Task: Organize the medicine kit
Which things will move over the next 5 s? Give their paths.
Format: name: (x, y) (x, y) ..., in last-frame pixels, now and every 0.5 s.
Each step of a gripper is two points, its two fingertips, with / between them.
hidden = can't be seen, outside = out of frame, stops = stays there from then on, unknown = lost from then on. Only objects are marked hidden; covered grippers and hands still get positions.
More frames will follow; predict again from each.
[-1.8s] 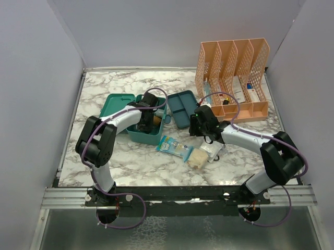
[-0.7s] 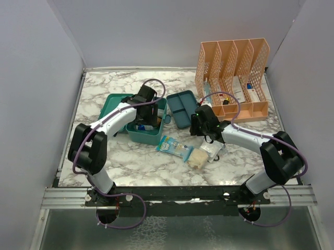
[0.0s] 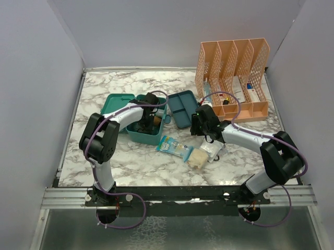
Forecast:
teal medicine box with hinged lid: (136, 119) (136, 119) (136, 119) (136, 119) (136, 119) (136, 119) (136, 119) (136, 119) (136, 118) (135, 115) (132, 112)
small white bottle with blue label: hidden (145, 127) hidden hidden hidden hidden hidden hidden (140, 122) (139, 119) (136, 115)
robot's left gripper: (144, 136)/(148, 136) (143, 127)/(143, 127) (141, 125)/(150, 125) (144, 129)/(154, 130) (147, 129)/(148, 129) (145, 121)/(145, 121) (138, 125)/(138, 125) (133, 120)/(139, 123) (137, 122)/(143, 123) (138, 120)/(139, 120) (135, 116)/(138, 117)
robot's right gripper: (192, 130)/(199, 129) (192, 129)/(199, 129) (192, 129)/(199, 129) (187, 114)/(194, 113) (184, 106)/(192, 104) (183, 107)/(190, 105) (182, 108)/(189, 107) (181, 109)/(188, 108) (181, 110)/(188, 109) stops

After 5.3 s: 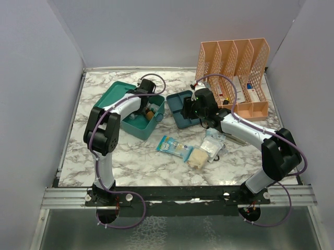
blue cotton swab packet: (174, 148) (174, 148) (174, 148) (174, 148) (174, 148) (174, 148) (174, 148) (174, 148) (176, 147) (178, 131) (175, 112)
robot's left gripper: (134, 113)/(135, 113) (135, 110)/(135, 110) (133, 107)/(138, 108) (141, 115)/(143, 115) (147, 121)/(148, 121) (148, 116)/(151, 116) (142, 105)/(148, 105) (146, 92)/(156, 91) (147, 92)/(157, 91) (132, 95)/(145, 93) (122, 119)/(131, 114)
robot's right gripper: (182, 112)/(189, 110) (182, 112)/(189, 110) (182, 112)/(189, 110) (182, 112)/(189, 111) (182, 112)/(189, 111) (182, 114)/(190, 112) (178, 130)/(185, 124) (178, 148)/(182, 140) (179, 144)/(180, 142) (183, 140)/(183, 139) (181, 109)/(182, 109)

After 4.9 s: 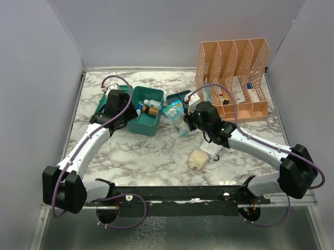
blue cotton swab packet: (178, 118) (157, 94) (140, 101) (140, 111) (139, 118) (138, 120) stops
robot's left gripper: (123, 117)/(134, 112) (124, 121)/(127, 119) (123, 119)/(125, 118) (120, 120)/(125, 119) (119, 120)/(123, 119) (120, 120)/(124, 119) (120, 119)/(124, 118) (117, 115)/(125, 114) (108, 96)/(123, 95) (119, 84)/(138, 88) (129, 86)/(147, 91)
robot's right gripper: (184, 119)/(185, 118) (162, 94)/(162, 94) (145, 102)/(146, 102) (147, 116)/(148, 116) (144, 121)/(144, 121) (142, 123)/(143, 122) (140, 121)/(144, 118) (143, 98)/(149, 95) (179, 96)/(187, 97) (204, 142)/(214, 144) (198, 157)/(207, 158)

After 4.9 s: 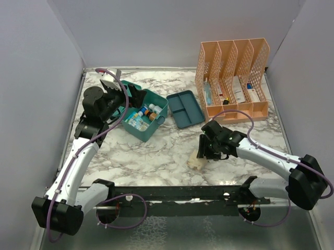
bag of beige gloves: (198, 159) (197, 160) (193, 156) (189, 139) (168, 110) (155, 106) (149, 102) (149, 95) (149, 92) (147, 94) (142, 104)
robot's left gripper: (128, 86)/(146, 90) (132, 87)/(149, 92) (134, 87)/(151, 92) (138, 95)/(154, 98) (149, 105)/(160, 109) (148, 105)/(154, 107) (147, 104)/(147, 104) (148, 97)/(148, 97) (146, 93)/(147, 93) (139, 95)/(142, 93) (113, 97)/(124, 91)
robot's right gripper: (198, 156)/(207, 157) (199, 159)/(209, 161) (198, 157)/(202, 157) (193, 137)/(193, 137) (171, 103)/(172, 102) (159, 103)/(159, 102) (153, 102)/(156, 97) (154, 98)/(157, 95) (152, 97)/(152, 97) (151, 96)/(151, 95) (145, 99)/(146, 99)

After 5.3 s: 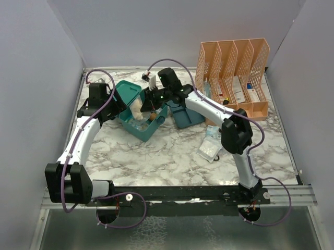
bag of beige gloves: (139, 110) (137, 117) (137, 121) stops
white gauze packet: (210, 149) (210, 149) (210, 149) (210, 149) (210, 149) (210, 149) (210, 149) (210, 149) (210, 149) (209, 149) (205, 143)
robot's left gripper: (115, 113)/(126, 106) (112, 107)/(123, 100) (109, 106)/(121, 99) (109, 106)/(121, 99) (111, 102)/(124, 97) (138, 102)/(144, 102) (139, 118)/(144, 117) (139, 122)/(145, 121) (137, 119)/(146, 118) (140, 106)/(153, 105) (147, 102)/(159, 102)
robot's right gripper: (140, 111)/(141, 111) (138, 119)/(139, 118) (138, 123)/(139, 122) (138, 119)/(141, 115) (138, 110)/(143, 107) (170, 93)/(175, 93) (191, 120)/(197, 121) (204, 128)/(209, 130) (214, 140)/(222, 143) (217, 147)/(225, 151) (213, 145)/(216, 146)

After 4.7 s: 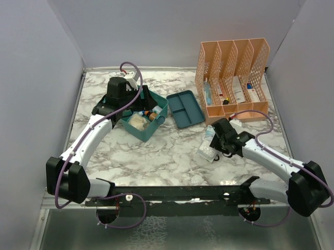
white gauze packet: (209, 149) (202, 139) (188, 116) (171, 103) (158, 92) (156, 83) (156, 80) (157, 79) (156, 81) (152, 86) (142, 107)
robot's left gripper: (145, 103)/(157, 103) (148, 102)/(160, 103) (155, 102)/(167, 103) (162, 102)/(169, 102) (155, 96)/(156, 96) (156, 87)/(156, 86) (156, 85)/(157, 84) (156, 84)/(157, 84) (156, 87)/(157, 86) (134, 91)/(144, 86) (118, 93)/(130, 87)
robot's right gripper: (213, 144)/(220, 148) (213, 144)/(214, 145) (195, 111)/(195, 111) (174, 94)/(174, 94) (167, 94)/(175, 92) (163, 87)/(166, 86) (165, 88)/(167, 87) (164, 89)/(164, 89) (165, 89)/(165, 89) (162, 87)/(162, 87) (148, 109)/(148, 109)

